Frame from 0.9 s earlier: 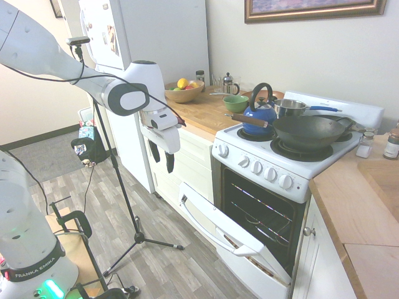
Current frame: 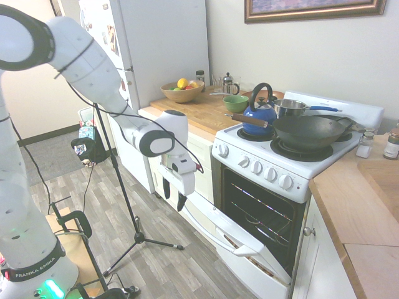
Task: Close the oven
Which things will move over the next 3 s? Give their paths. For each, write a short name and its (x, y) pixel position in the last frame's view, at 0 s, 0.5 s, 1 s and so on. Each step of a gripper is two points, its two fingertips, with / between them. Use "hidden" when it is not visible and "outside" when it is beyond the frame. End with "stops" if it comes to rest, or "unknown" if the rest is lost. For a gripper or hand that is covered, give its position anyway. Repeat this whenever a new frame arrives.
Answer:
white oven door: (234, 235) (234, 235) (234, 235) (236, 234) (241, 229) (250, 223) (254, 219)
gripper: (180, 211)/(170, 199) (185, 228)/(175, 216) (195, 234)/(184, 222) (198, 228)/(186, 217) (203, 217)/(191, 208) (211, 210)/(197, 202) (200, 190)/(187, 182)

